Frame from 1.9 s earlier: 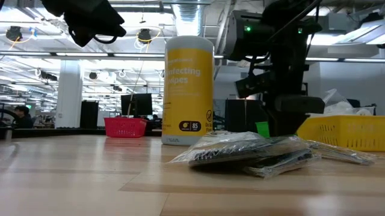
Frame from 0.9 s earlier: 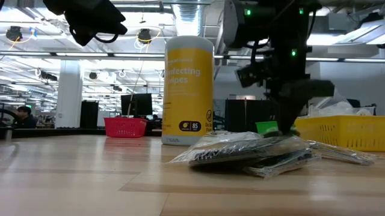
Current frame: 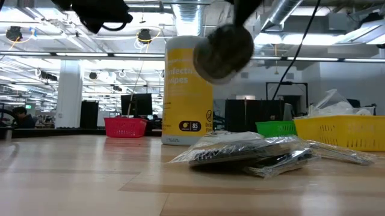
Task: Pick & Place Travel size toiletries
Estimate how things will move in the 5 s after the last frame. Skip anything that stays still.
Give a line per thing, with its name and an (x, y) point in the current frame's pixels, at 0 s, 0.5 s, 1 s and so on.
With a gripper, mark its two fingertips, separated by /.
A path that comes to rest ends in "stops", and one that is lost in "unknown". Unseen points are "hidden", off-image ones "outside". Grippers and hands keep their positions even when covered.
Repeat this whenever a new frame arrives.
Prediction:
bagged round black item: (224, 50) (180, 7) (170, 2) (164, 2) (154, 1) (149, 3) (108, 12) (12, 23) hidden hidden hidden
robot's left gripper: (132, 18)/(129, 11) outside outside outside outside outside (110, 15)/(108, 14) outside outside outside outside
robot's right gripper: (236, 32)/(236, 32) outside outside outside outside outside outside outside stops

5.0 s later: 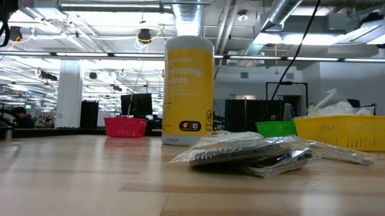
bagged metal nail clipper: (338, 152) (338, 152) (338, 152) (338, 152) (338, 152) (338, 152) (335, 153) (330, 154) (327, 154) (326, 153) (317, 143)
robot's left gripper: outside outside outside outside outside (58, 46)/(51, 31) (93, 37)/(89, 22) (101, 28)/(96, 13) stops
robot's right gripper: outside outside outside outside (248, 38)/(243, 44) (289, 99)/(287, 100) (318, 134)/(319, 132) (317, 153)/(321, 152) (317, 156)/(321, 154) (316, 171)/(321, 167) (315, 157)/(316, 156)

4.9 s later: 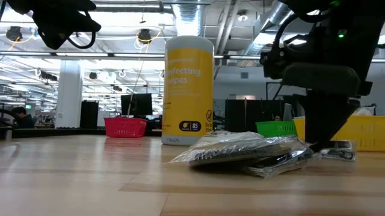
bagged metal nail clipper: (324, 149) (274, 95) (226, 20) (202, 1) hidden hidden hidden hidden (162, 6) (152, 34) (140, 68)
robot's left gripper: (101, 27)/(96, 10) (103, 22)/(99, 5) (123, 11)/outside outside outside outside outside outside outside (141, 31)/(141, 31) (137, 68)/(137, 67)
robot's right gripper: (317, 163)/(318, 162) (271, 101)/(271, 101) (212, 10)/(212, 10) outside outside outside outside outside/(195, 6) (202, 5)/(205, 15) stops

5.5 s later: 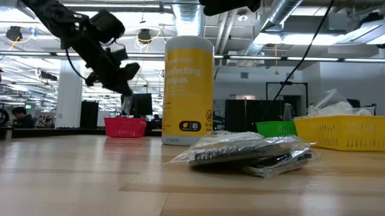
bagged metal nail clipper: (127, 103) (126, 112) hidden hidden hidden hidden hidden hidden hidden hidden hidden
white vanity pack bag: (230, 142) (230, 142) (230, 142) (230, 142) (230, 142) (230, 142) (230, 142) (229, 139) (229, 137) (242, 135) (283, 115)
robot's left gripper: (130, 94)/(130, 94) (128, 106)/(130, 105) (126, 105)/(132, 105) (128, 104)/(134, 104) (142, 100)/(147, 98) (149, 93)/(153, 89) (153, 69)/(155, 61) (155, 52)/(155, 42) (155, 52)/(156, 41) (155, 52)/(156, 41) (151, 59)/(151, 49)
robot's right gripper: (201, 6)/(205, 15) (200, 9)/(204, 17) (200, 9)/(204, 17) (211, 20)/(214, 27) (239, 80)/(241, 83) (244, 114)/(247, 116) (243, 124)/(249, 125) (245, 154)/(246, 154) (250, 155)/(250, 155) (258, 139)/(258, 139) (292, 90)/(292, 90)

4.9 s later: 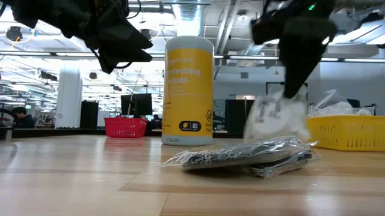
white vanity pack bag: (277, 118) (306, 103) (334, 87) (337, 89) (336, 96) (341, 102) (340, 104) stops
robot's right gripper: (286, 102)/(285, 102) (327, 71)/(327, 71) (347, 62)/(347, 62) (345, 75)/(345, 75) (337, 76)/(337, 76) (355, 90)/(355, 90) (349, 95)/(349, 95) (344, 98)/(344, 97) (346, 98)/(345, 92) (334, 81)/(333, 77) (305, 59)/(297, 68)

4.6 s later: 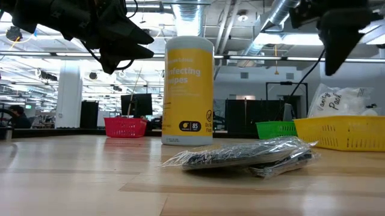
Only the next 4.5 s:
bagged black comb: (239, 154) (239, 154) (239, 154) (239, 154) (239, 154) (238, 150) (232, 141) (236, 131) (233, 88) (214, 25)
bagged metal nail clipper: (282, 163) (282, 163) (282, 163) (282, 163) (282, 163) (279, 162) (274, 158) (278, 157) stops
robot's left gripper: (154, 53)/(153, 42) (154, 53)/(153, 42) (154, 51)/(154, 40) (154, 50)/(154, 39) (155, 50)/(155, 38) (155, 50)/(155, 38) (155, 50)/(155, 38) (155, 50)/(155, 38) (153, 47)/(152, 35) (154, 25)/(151, 11)
robot's right gripper: (329, 78)/(328, 75) (304, 58)/(293, 68) (324, 102)/(294, 104) (331, 145)/(301, 137) (322, 139)/(298, 135) (307, 154)/(288, 147) (294, 153)/(293, 153) (292, 126)/(292, 126) (261, 59)/(261, 59) outside

